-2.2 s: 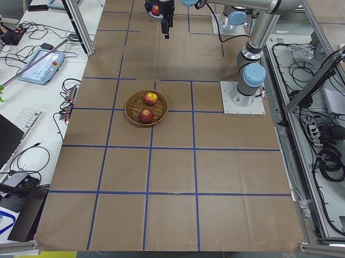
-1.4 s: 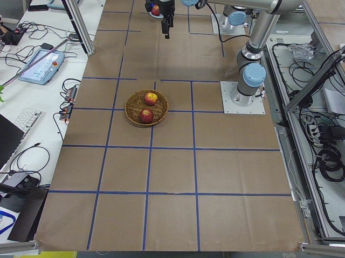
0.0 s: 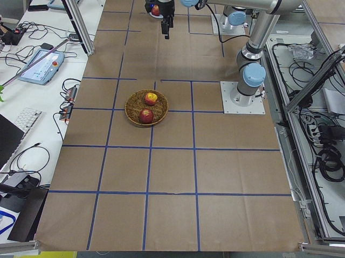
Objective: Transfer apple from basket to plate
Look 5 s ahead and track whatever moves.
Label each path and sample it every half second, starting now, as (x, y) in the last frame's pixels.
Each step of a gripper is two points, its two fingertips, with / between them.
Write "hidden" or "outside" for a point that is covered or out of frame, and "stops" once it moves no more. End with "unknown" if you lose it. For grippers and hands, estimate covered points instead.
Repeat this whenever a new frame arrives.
red-yellow apple: (151, 99) (151, 99) (151, 99) (151, 99) (151, 99) (151, 99) (151, 99) (151, 99) (151, 98) (150, 91) (149, 84)
robot's left gripper: (168, 39)/(171, 28) (164, 47)/(169, 36) (161, 67)/(167, 56) (155, 84)/(161, 73) (152, 93)/(158, 82) (148, 99)/(154, 88) (145, 103)/(151, 92) (147, 105)/(152, 94) (150, 105)/(155, 94) (151, 103)/(155, 95) (150, 98)/(153, 92)

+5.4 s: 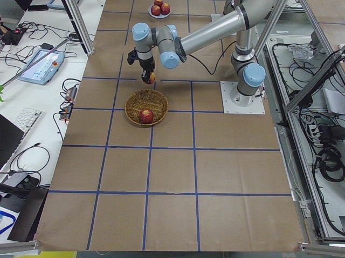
red-yellow apple: (149, 78) (151, 66) (154, 53) (155, 49) stops
robot's left gripper: (149, 83)/(152, 77) (152, 66)/(154, 61) (155, 58)/(157, 52) (157, 54)/(158, 49) (156, 54)/(157, 49) (154, 53)/(155, 48) (156, 55)/(157, 51) (155, 54)/(157, 46) (154, 42)/(156, 33) (162, 40)/(165, 30) (164, 44)/(167, 34)

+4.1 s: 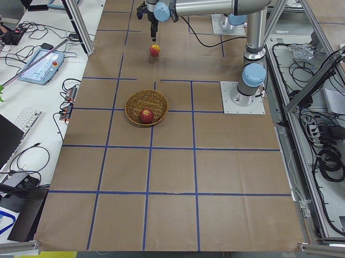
red-yellow apple: (155, 50) (155, 50) (155, 50) (155, 50) (155, 50) (155, 50) (154, 49) (155, 31) (155, 13) hidden hidden
robot's left gripper: (155, 41)/(157, 32) (162, 40)/(165, 30) (164, 45)/(168, 34) (165, 46)/(168, 35) (164, 46)/(168, 36) (165, 47)/(168, 37) (168, 44)/(172, 35) (171, 44)/(174, 35) (170, 46)/(173, 37) stops
robot's right gripper: outside outside outside (160, 19)/(162, 11) (155, 42)/(157, 34) (153, 53)/(155, 45) (153, 52)/(154, 47) (152, 36)/(153, 31) (157, 11)/(157, 7) outside outside

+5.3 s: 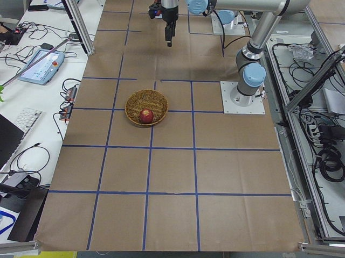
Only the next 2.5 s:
robot's right gripper: outside (162, 1)/outside outside outside outside outside

